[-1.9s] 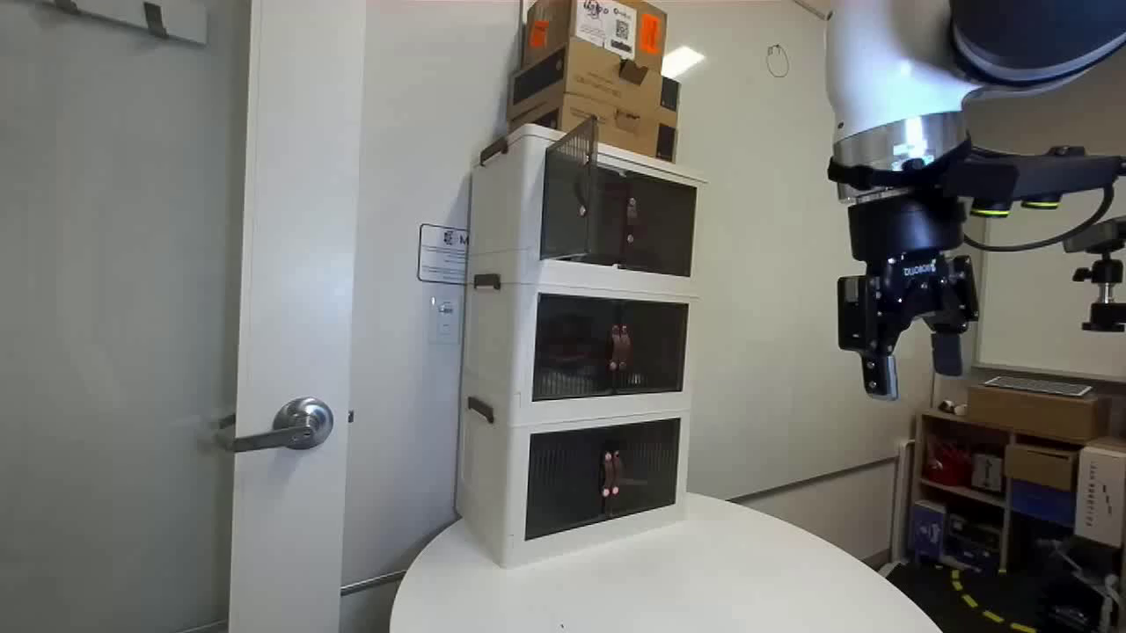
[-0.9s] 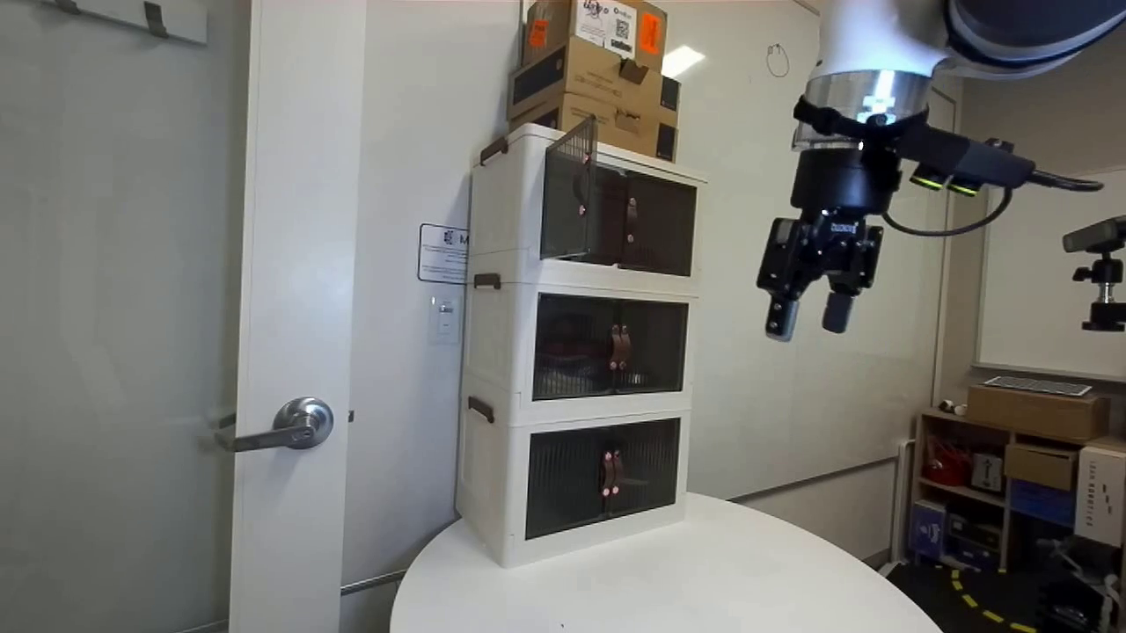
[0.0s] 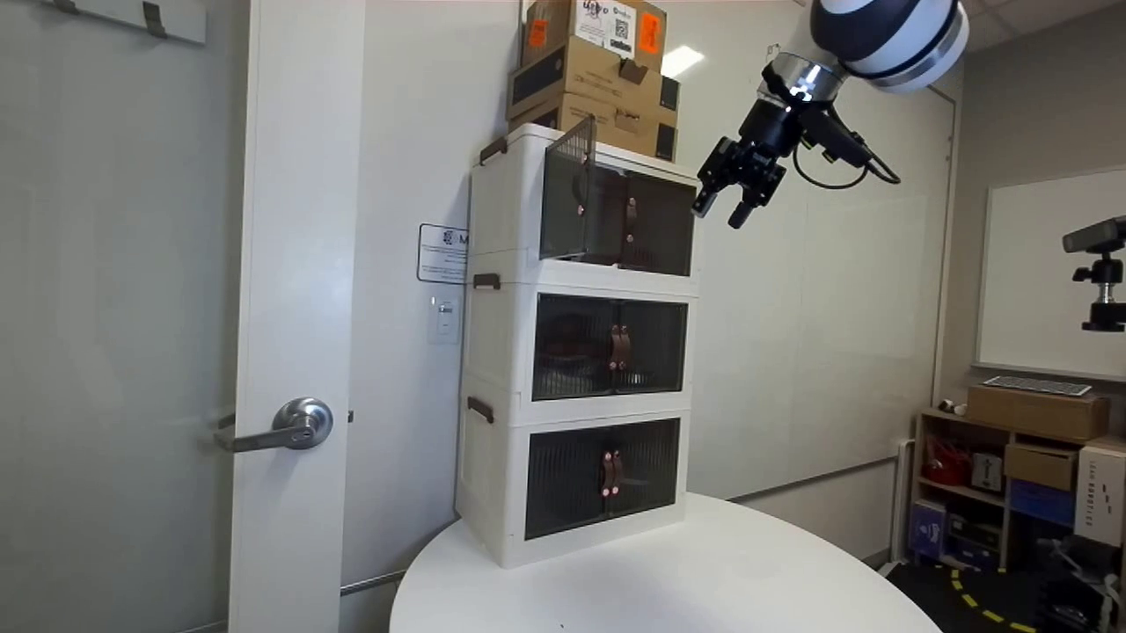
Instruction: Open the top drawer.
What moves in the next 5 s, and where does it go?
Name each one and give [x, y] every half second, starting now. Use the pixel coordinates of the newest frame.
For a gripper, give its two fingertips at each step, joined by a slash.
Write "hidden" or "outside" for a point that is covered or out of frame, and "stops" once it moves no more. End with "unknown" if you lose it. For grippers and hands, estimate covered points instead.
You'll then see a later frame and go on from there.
gripper: [730, 228]/[696, 218] [689, 208]/[663, 195] [661, 206]/[646, 193] [665, 217]/[649, 206] [659, 227]/[646, 221] [683, 201]/[663, 202] [678, 199]/[661, 186] [660, 220]/[646, 204] [632, 218]/[620, 199] [618, 227]/[607, 206] [615, 226]/[607, 202]

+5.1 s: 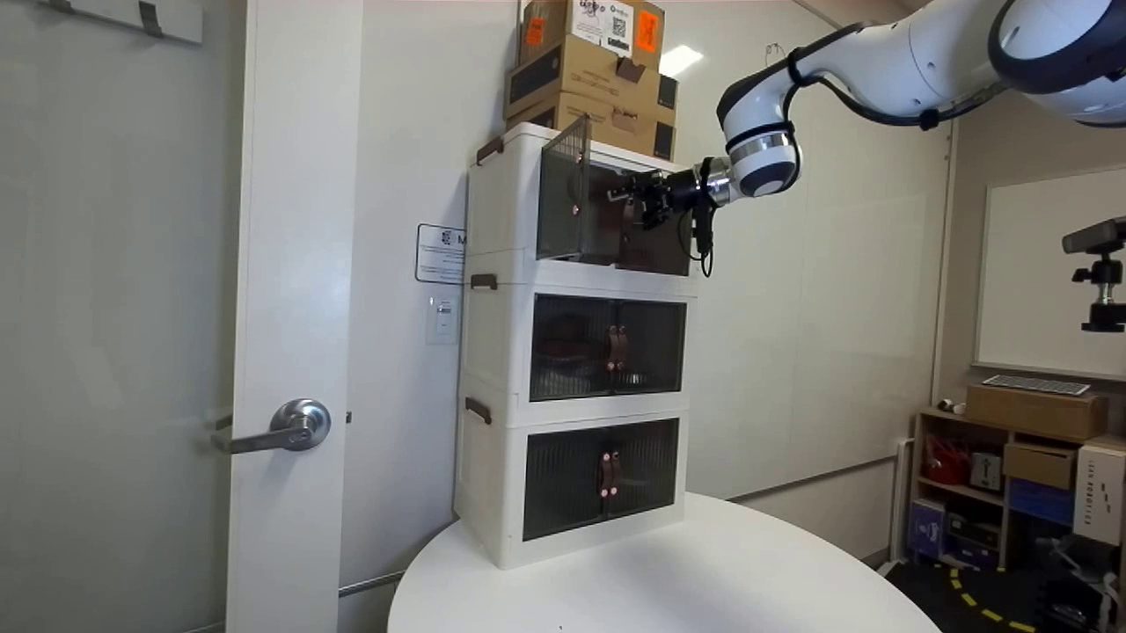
smoky translucent cabinet door with brown handle: [655, 223] [656, 222] [668, 220] [680, 218] [681, 218] [681, 218] [681, 218] [681, 218] [676, 218] [671, 219] [666, 220]
gripper: [615, 226]/[607, 202] [622, 225]/[613, 198] [655, 223]/[644, 198] [701, 205]/[681, 196] [764, 192]/[738, 198] [781, 178]/[759, 183] [732, 126]/[715, 111] [687, 151]/[671, 143] [657, 182]/[649, 182] [640, 179]/[632, 180] [633, 172]/[626, 174]

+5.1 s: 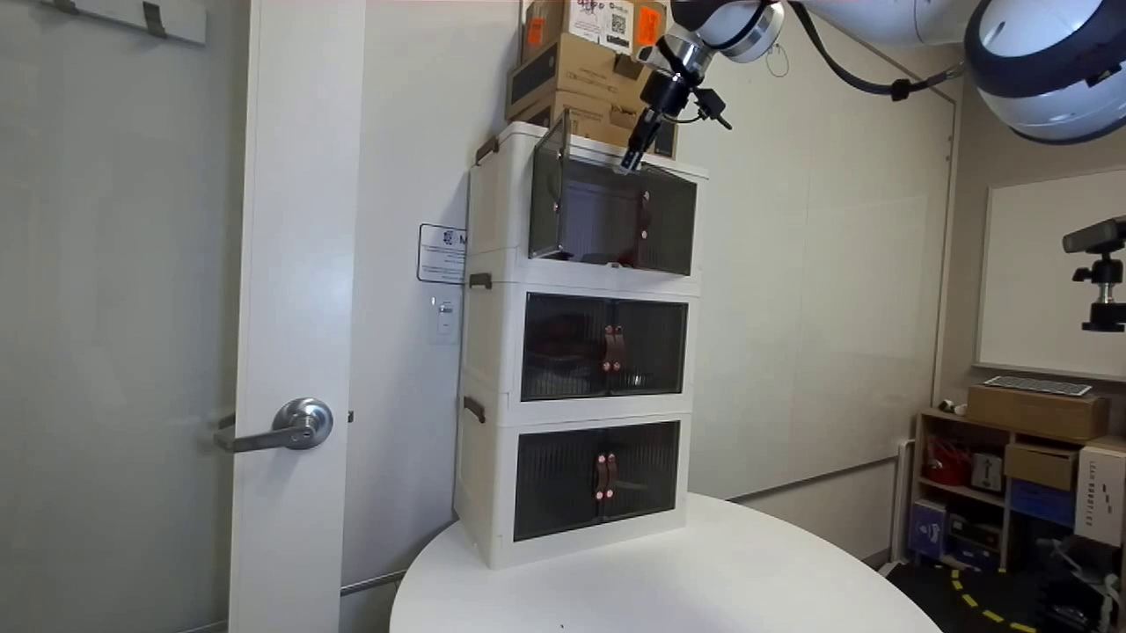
smoky translucent cabinet door with brown handle: [665, 220] [665, 220] [673, 219] [682, 218] [692, 216] [693, 216] [693, 216] [700, 218] [711, 220] [732, 223] [734, 223]
gripper: [631, 171]/[625, 173] [625, 171]/[620, 175] [654, 186]/[650, 195] [690, 170]/[688, 179] [719, 146]/[716, 154] [708, 121]/[691, 126] [709, 131]/[677, 132] [686, 173]/[654, 171] [708, 186]/[675, 185] [761, 172]/[726, 181] [771, 167]/[736, 177]

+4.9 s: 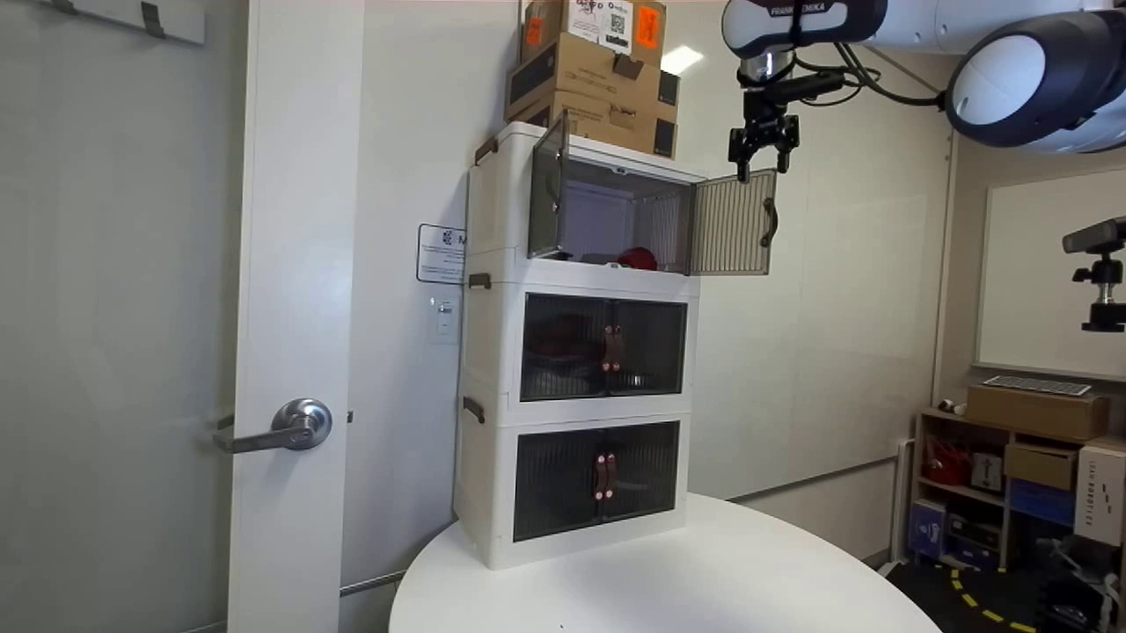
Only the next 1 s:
gripper: [782, 172]/[747, 183] [722, 125]/[688, 131] [656, 122]/[623, 110]

